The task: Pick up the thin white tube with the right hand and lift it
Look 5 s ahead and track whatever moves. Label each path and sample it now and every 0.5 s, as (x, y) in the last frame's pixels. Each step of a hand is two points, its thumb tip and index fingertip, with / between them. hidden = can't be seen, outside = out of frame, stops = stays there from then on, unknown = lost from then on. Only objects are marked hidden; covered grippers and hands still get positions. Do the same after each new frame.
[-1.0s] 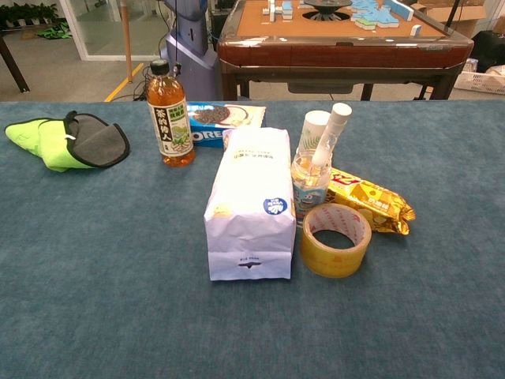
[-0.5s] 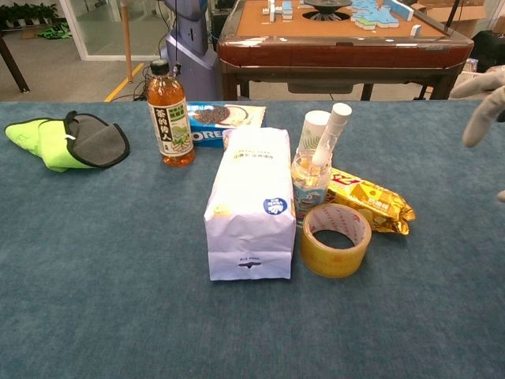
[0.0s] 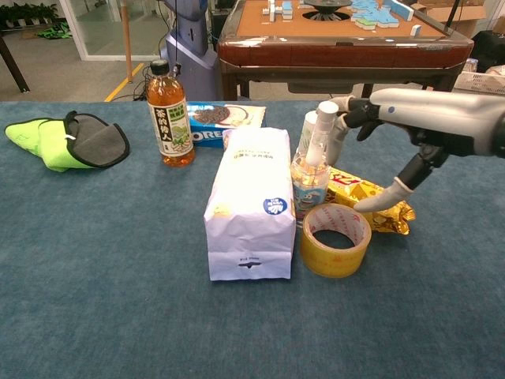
thin clear tube with white cap: (315, 159) (301, 147) (305, 146) (305, 145) (305, 145) (301, 148) (301, 148) (301, 148) (301, 144) (315, 116) (359, 67)
five-fingered robot hand: (356, 208)/(331, 161) (319, 189)/(291, 132) (354, 156)/(336, 109) (361, 143)/(353, 116) (328, 140)/(323, 127) (309, 149)/(306, 129) (303, 155)/(299, 135) (300, 157)/(298, 138) (301, 152)/(299, 135) (315, 122)/(313, 107) (360, 65)/(352, 56)

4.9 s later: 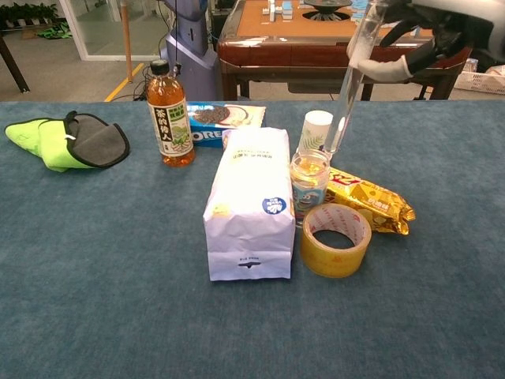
thin clear tube with white cap: (359, 66) (361, 70) (376, 67) (380, 68) (381, 78) (383, 78) (357, 72) (333, 77) (323, 111) (329, 144) (327, 151)
five-fingered robot hand: (359, 65)/(351, 55) (363, 66)/(353, 61) (377, 67)/(370, 60) (383, 66)/(376, 61) (383, 77)/(376, 71) (384, 80)/(377, 74) (358, 68)/(352, 63) (334, 75)/(329, 68) (324, 112)/(318, 101) (350, 137)/(339, 112) (410, 119)/(399, 69)

